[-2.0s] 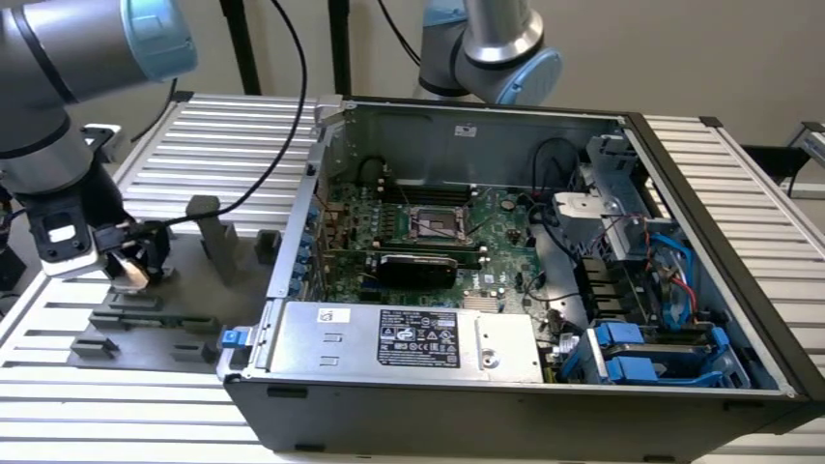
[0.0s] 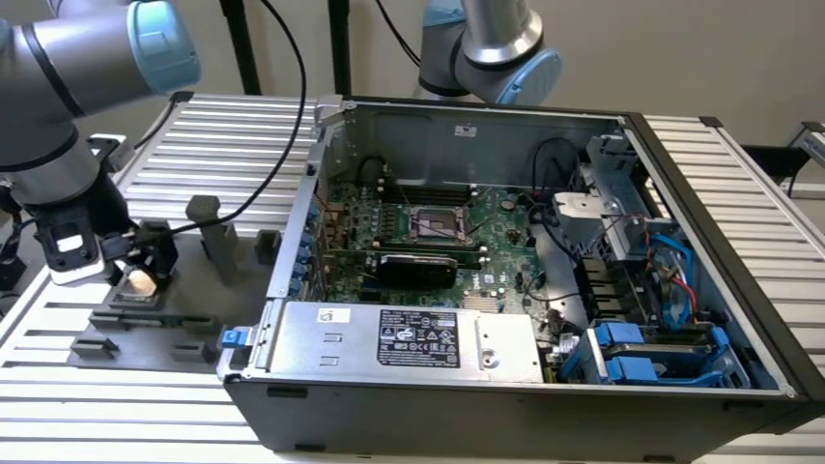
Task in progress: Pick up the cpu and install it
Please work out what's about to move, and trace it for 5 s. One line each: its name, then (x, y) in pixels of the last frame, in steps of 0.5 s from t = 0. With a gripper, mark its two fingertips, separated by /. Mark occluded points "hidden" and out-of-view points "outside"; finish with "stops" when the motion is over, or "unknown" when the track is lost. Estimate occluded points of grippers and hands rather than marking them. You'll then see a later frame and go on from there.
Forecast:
square silver CPU chip: (138, 286) (138, 286) (138, 286) (138, 286) (138, 286) (138, 286) (136, 283) (134, 278) (126, 265) (117, 251) (109, 237)
gripper: (165, 286)/(119, 283) (162, 287)/(123, 284) (161, 288)/(126, 285) (161, 288)/(126, 285) (164, 287)/(123, 285) (162, 288)/(125, 285) (161, 287)/(126, 285) (155, 278)/(119, 275) (148, 266)/(111, 264) (141, 254)/(103, 251) (134, 240)/(95, 238)

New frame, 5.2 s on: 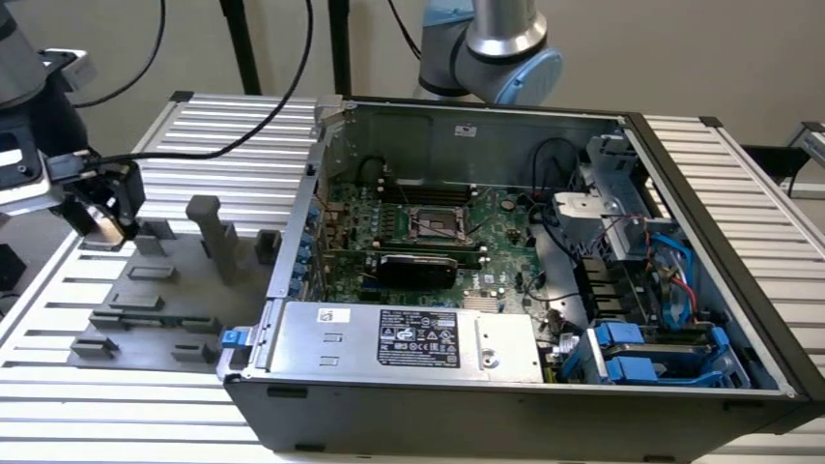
square silver CPU chip: (106, 232) (104, 218) (105, 204) (117, 188) (136, 181) (155, 175) (177, 170) (198, 164) (220, 159) (243, 157) (267, 155)
gripper: (131, 235)/(92, 232) (129, 219)/(88, 216) (135, 203)/(93, 200) (151, 190)/(107, 187) (170, 183)/(126, 180) (189, 178)/(145, 175) (210, 172)/(166, 169) (231, 166)/(187, 163) (253, 161)/(209, 158) (276, 157)/(231, 154) (299, 155)/(254, 152)

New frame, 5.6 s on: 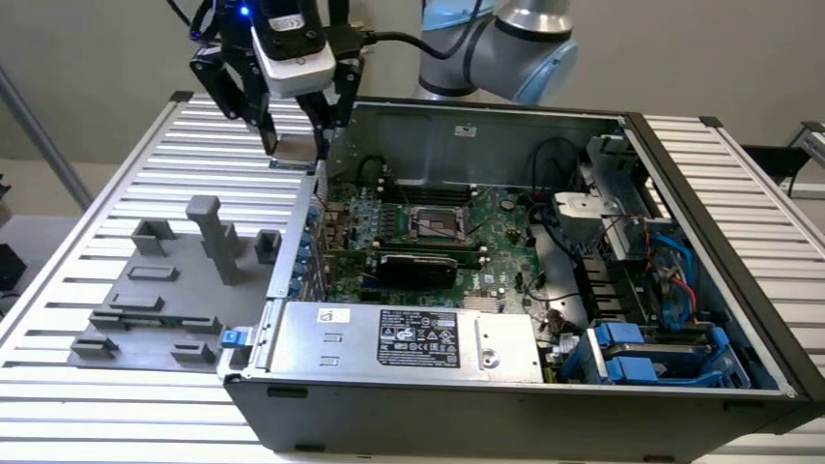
square silver CPU chip: (295, 152) (319, 151) (343, 150) (367, 150) (386, 149) (402, 148) (413, 145) (421, 141) (429, 139) (440, 138) (445, 140)
gripper: (327, 155)/(282, 152) (350, 155)/(306, 152) (373, 155)/(328, 152) (395, 155)/(351, 152) (413, 154)/(371, 151) (427, 152)/(386, 149) (436, 149)/(397, 146) (442, 145)/(405, 142) (448, 141)/(413, 139) (459, 143)/(424, 140) (466, 145)/(431, 142)

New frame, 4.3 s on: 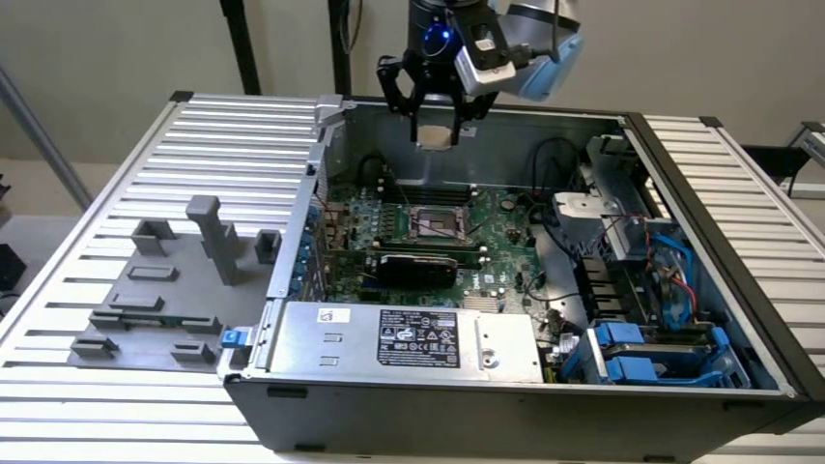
square silver CPU chip: (434, 138) (443, 139) (449, 142) stops
gripper: (454, 141)/(419, 138) (465, 144)/(430, 142) (466, 145)/(431, 142) (466, 145)/(431, 142) (466, 145)/(431, 142) (466, 146)/(432, 142) (467, 148)/(433, 142) (468, 150)/(434, 143) stops

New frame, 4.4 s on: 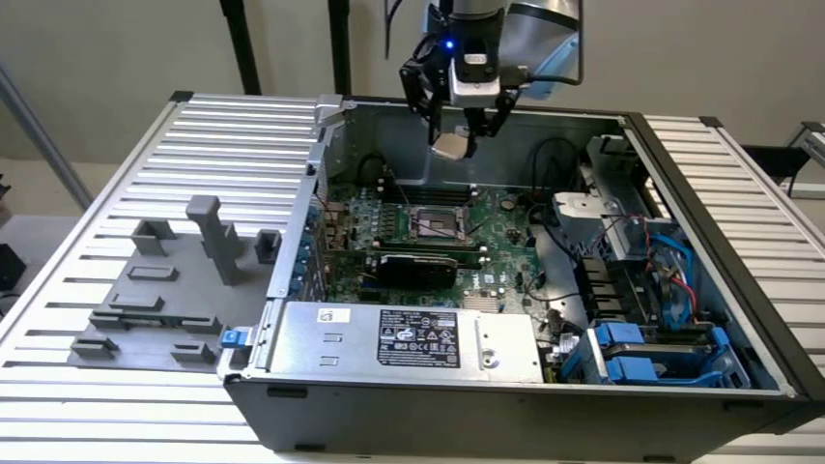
gripper: (469, 154)/(437, 143) (469, 156)/(439, 144) (469, 158)/(440, 144) (469, 160)/(442, 145) (469, 162)/(444, 146) (468, 164)/(445, 146) (467, 166)/(447, 147) (466, 168)/(448, 148) stops

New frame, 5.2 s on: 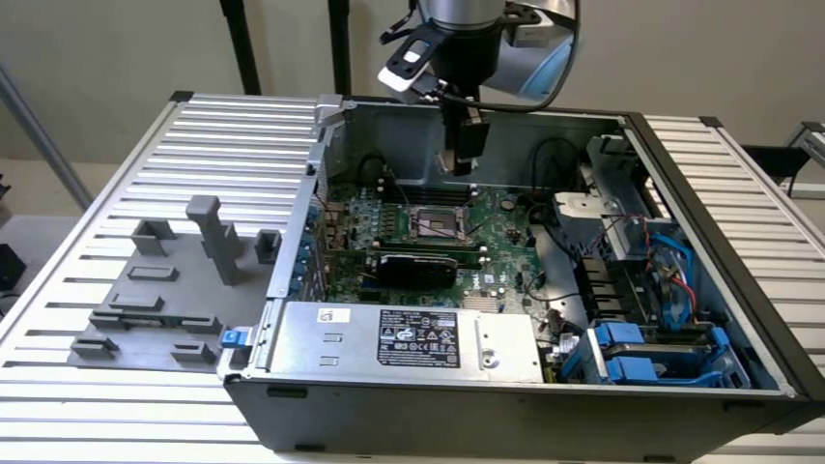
square silver CPU chip: (452, 161) (451, 164) (450, 168) (450, 171) (449, 174) (445, 176) (443, 179) (443, 182) (443, 184) stops
gripper: (462, 173)/(454, 152) (460, 175)/(454, 153) (458, 177)/(454, 155) (457, 184)/(453, 162) (452, 187)/(449, 165) (447, 189)/(444, 167) (446, 192)/(443, 170) (445, 196)/(443, 174) stops

